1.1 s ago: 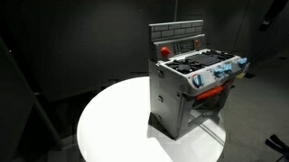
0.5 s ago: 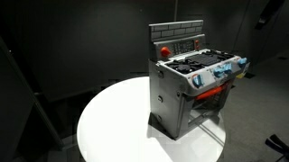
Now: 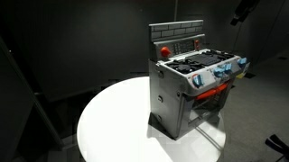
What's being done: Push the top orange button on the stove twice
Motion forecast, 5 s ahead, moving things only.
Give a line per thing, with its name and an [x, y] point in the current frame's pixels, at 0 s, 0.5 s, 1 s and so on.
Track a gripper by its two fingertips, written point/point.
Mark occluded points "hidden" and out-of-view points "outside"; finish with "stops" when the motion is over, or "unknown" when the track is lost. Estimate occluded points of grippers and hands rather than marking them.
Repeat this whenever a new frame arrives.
black robot gripper: [233, 25]/[241, 22] [213, 32]/[223, 30] [208, 35]/[219, 33] [203, 38]/[215, 36] [199, 40]/[212, 38] [197, 41]/[210, 39] [197, 41]/[210, 39] [199, 41]/[212, 38] [203, 41]/[215, 38] stops

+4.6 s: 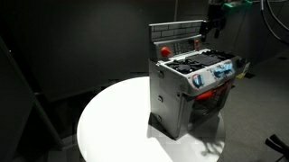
black robot gripper: [203, 41]/[216, 38] [202, 42]/[215, 38] [201, 42]/[213, 39] [200, 42]/[212, 39] [199, 42]/[211, 39] [198, 42]/[211, 39] [201, 42]/[213, 39] [210, 41]/[220, 38] [221, 39]/[230, 36] [230, 37]/[239, 34] [233, 39]/[242, 35]

